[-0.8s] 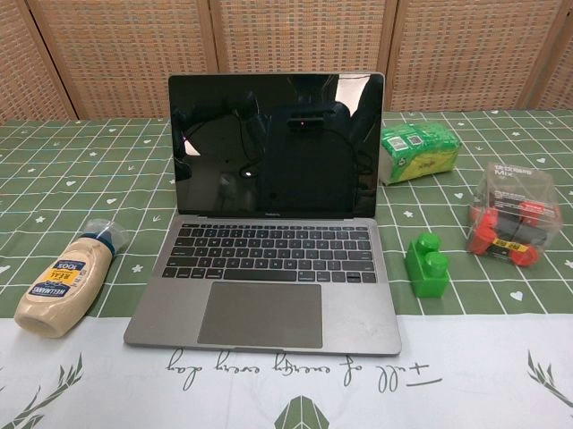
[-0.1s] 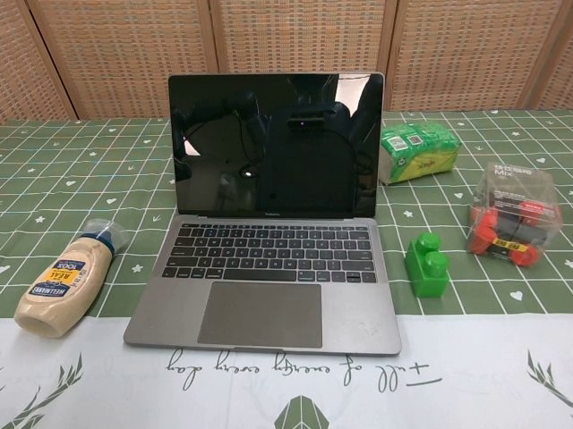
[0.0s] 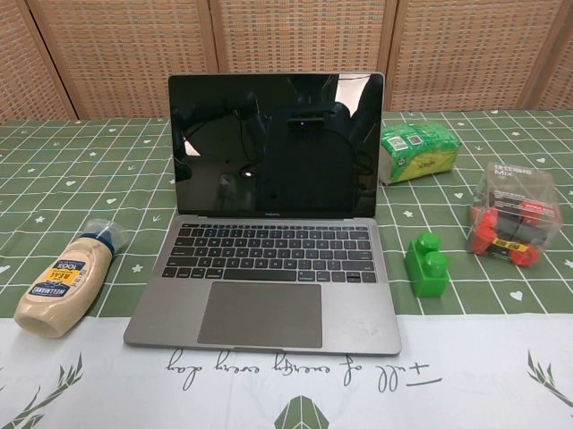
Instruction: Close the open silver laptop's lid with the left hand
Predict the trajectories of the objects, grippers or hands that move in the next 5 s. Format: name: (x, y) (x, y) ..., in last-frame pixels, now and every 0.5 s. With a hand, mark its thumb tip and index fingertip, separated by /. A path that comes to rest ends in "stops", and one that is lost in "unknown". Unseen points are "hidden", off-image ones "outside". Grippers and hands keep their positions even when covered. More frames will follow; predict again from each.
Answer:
silver laptop: (270, 215) (270, 215) (270, 215) (270, 215) (270, 215) (269, 215) (268, 219) (266, 241) (265, 270) (265, 285) (266, 288)
left robot hand: outside (0, 49)/(13, 28) (74, 34)/(115, 22) (183, 32)/(231, 35) (248, 48)/(281, 64) (257, 50)/(277, 78) (263, 45)/(275, 86) (265, 86)/(274, 132) (263, 165)/(269, 213) (260, 236)/(265, 284) (247, 263)/(265, 291)

